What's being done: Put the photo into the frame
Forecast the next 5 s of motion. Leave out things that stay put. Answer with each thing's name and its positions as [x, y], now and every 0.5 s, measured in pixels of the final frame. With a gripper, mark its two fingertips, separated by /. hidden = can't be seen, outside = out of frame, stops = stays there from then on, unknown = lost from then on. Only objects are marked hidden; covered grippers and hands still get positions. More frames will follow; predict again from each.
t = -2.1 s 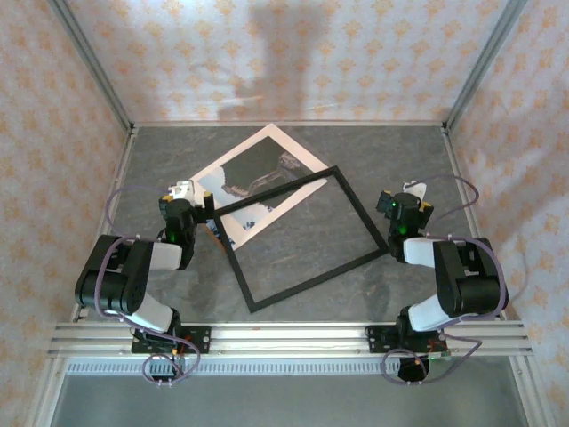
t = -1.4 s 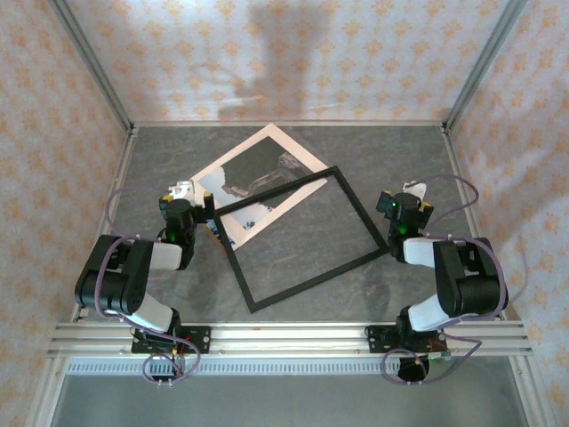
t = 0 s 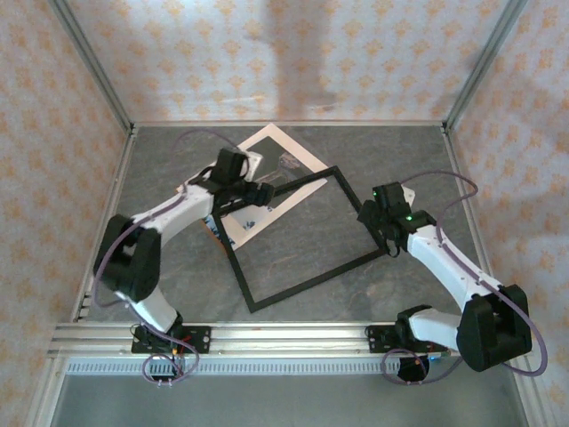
black picture frame: [298, 233] [298, 233] [298, 233] [300, 234] [315, 223] [350, 219] [384, 218] [389, 220] stops
clear plastic sheet: [256, 181] [256, 181] [256, 181] [256, 181] [256, 181] [256, 181] [256, 181] [256, 181] [256, 182] [255, 183] [249, 195]
cream mat border: [256, 181] [256, 181] [256, 181] [256, 181] [256, 181] [256, 181] [256, 181] [256, 181] [256, 182] [255, 183] [249, 195]
landscape photo: [251, 187] [251, 187] [251, 187] [251, 187] [251, 187] [251, 187] [251, 187] [251, 187] [251, 187] [250, 189] [245, 204]
brown backing board: [250, 189] [250, 189] [250, 189] [250, 189] [250, 189] [250, 189] [250, 189] [250, 189] [250, 189] [249, 191] [244, 206]
robot's left gripper: [243, 181]/[267, 190] [258, 193]/[272, 204] [260, 193]/[269, 200] [262, 195]/[267, 199] [265, 200]/[268, 202] [297, 199]/[300, 200] [330, 212]/[335, 212] [252, 173]/[270, 171] [187, 169]/[210, 162] [187, 186]/[206, 179] [185, 233]/[203, 223]
robot's right gripper: [369, 213]/[399, 226] [360, 219]/[389, 231] [358, 219]/[387, 230] [357, 218]/[386, 230] [358, 204]/[388, 215] [356, 200]/[387, 208] [369, 198]/[400, 209] [326, 186]/[354, 196] [280, 191]/[306, 199] [275, 191]/[300, 201] [276, 189]/[301, 199]

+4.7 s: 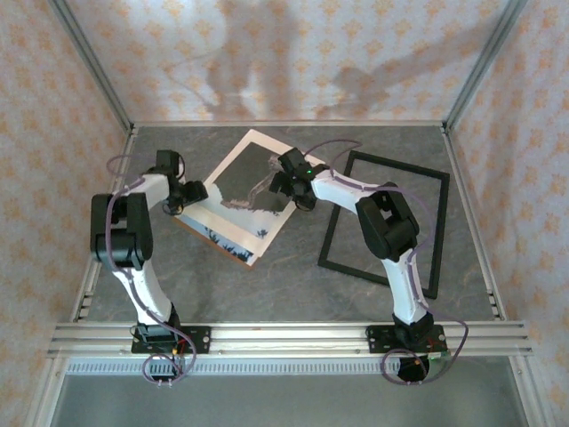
black picture frame: [389, 220] [389, 220] [389, 220] [382, 220] [374, 220] [363, 224] [357, 226] stops
clear plastic sheet: [253, 189] [245, 199] [225, 203] stops
cream mat border: [253, 189] [245, 199] [225, 203] stops
landscape photo: [249, 196] [243, 209] [222, 213] stops
brown backing board: [248, 198] [242, 212] [221, 215] [221, 215] [221, 215] [221, 215] [221, 215] [221, 215] [222, 215] stops
robot's left gripper: [185, 204]/[203, 196] [172, 246]/[193, 231] [168, 223]/[190, 208] [189, 212]/[212, 200] [189, 211]/[212, 200] [190, 210]/[214, 199] [173, 187]/[195, 176] [177, 191]/[196, 183] [181, 191]/[195, 184] stops
robot's right gripper: [277, 189]/[302, 200] [269, 191]/[294, 198] [278, 199]/[306, 199] [331, 194]/[352, 196] [325, 202]/[336, 203] [296, 215]/[312, 213] [265, 189]/[289, 193] [258, 193]/[275, 199] [258, 191]/[274, 197] [262, 186]/[278, 193] [257, 183]/[273, 189]

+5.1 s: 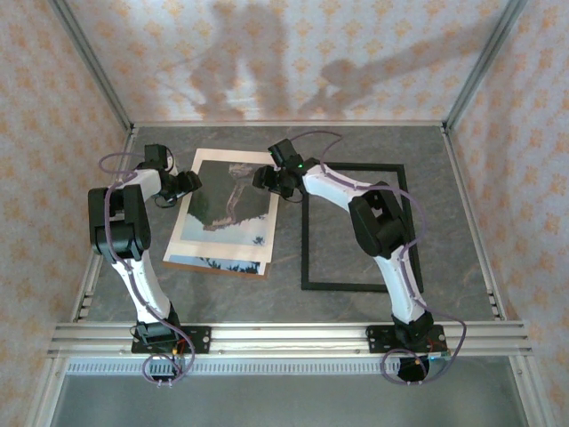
clear plastic sheet: [227, 204] [229, 203] [232, 197] [311, 203] [337, 213] [343, 218] [344, 219] [345, 220] [346, 221] stops
robot's left gripper: [184, 194]/[198, 186] [184, 195]/[199, 186] [170, 191]/[191, 177] [177, 177]/[197, 164] [212, 186]/[235, 178] [218, 191]/[240, 184] [219, 194]/[242, 187] [221, 196]/[244, 190] [222, 199]/[245, 193] [224, 200]/[247, 195] [226, 200]/[251, 195]
robot's right gripper: [257, 184]/[272, 189] [262, 182]/[267, 184] [265, 172]/[265, 172] [331, 165]/[331, 165] [368, 193]/[368, 193] [377, 197]/[377, 197] [379, 199]/[379, 199] [380, 202]/[380, 202] [383, 205]/[383, 205] [384, 205]/[384, 205] [389, 205]/[389, 205]

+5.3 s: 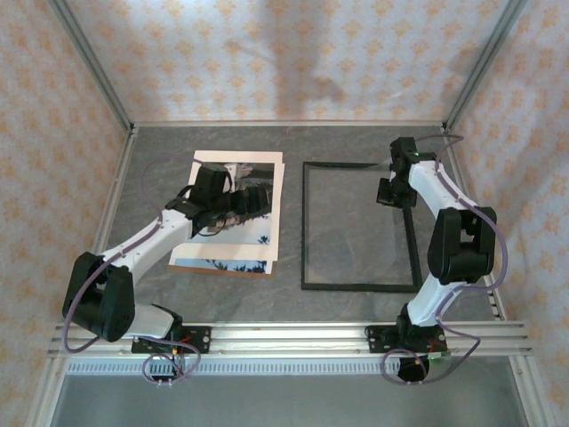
robot's left gripper: [239, 200]/[264, 197] [272, 212]/[296, 213] [278, 211]/[301, 212] [278, 211]/[300, 212] [278, 211]/[300, 212] [277, 211]/[300, 212] [275, 211]/[299, 213] [270, 210]/[294, 212] [226, 207]/[252, 202] [175, 195]/[199, 182] [179, 198]/[201, 188]
robot's right gripper: [389, 205]/[389, 205] [391, 205]/[391, 205] [392, 205]/[392, 205] [392, 206]/[392, 206] [392, 206]/[392, 206] [385, 208]/[396, 211] [387, 208]/[406, 214] [392, 201]/[414, 209] [313, 217]/[336, 216] [261, 197]/[284, 198] [264, 201]/[284, 204]

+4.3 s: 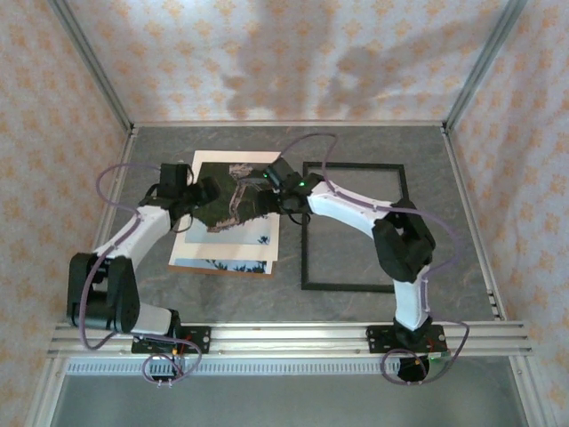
robot's left gripper: [187, 199]/[213, 187] [176, 195]/[199, 184] [182, 201]/[203, 191] [184, 201]/[203, 192] [184, 201]/[203, 192] [184, 201]/[202, 192] [184, 201]/[200, 193] stops
robot's right gripper: [263, 206]/[287, 204] [264, 200]/[285, 203] [263, 203]/[284, 207] [265, 203]/[282, 206] [264, 199]/[278, 202] [265, 197]/[279, 200] [264, 194]/[277, 197] [270, 193]/[285, 196] [267, 199]/[280, 201] [269, 199]/[280, 201] [271, 202]/[280, 203]

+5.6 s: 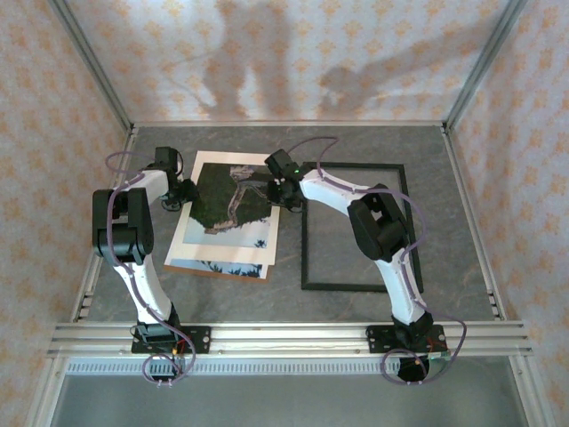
cream mat border: [230, 206] [234, 207] [239, 208] [239, 208] [239, 207] [238, 206] [238, 205] [238, 205] [262, 207] [303, 210] [336, 213]
robot's left gripper: [185, 201]/[195, 197] [187, 200]/[193, 198] [188, 204]/[198, 200] [191, 214]/[204, 209] [191, 214]/[205, 208] [191, 214]/[205, 208] [191, 214]/[205, 208] [192, 214]/[205, 208] [190, 211]/[207, 203] [181, 184]/[199, 173] [197, 190]/[215, 181]
robot's right gripper: [272, 201]/[279, 202] [274, 200]/[281, 201] [279, 203]/[293, 204] [278, 208]/[292, 210] [275, 207]/[286, 210] [274, 201]/[286, 205] [272, 195]/[282, 202] [272, 197]/[277, 199] [281, 200]/[281, 200] [333, 180]/[333, 180] [382, 193]/[382, 193]

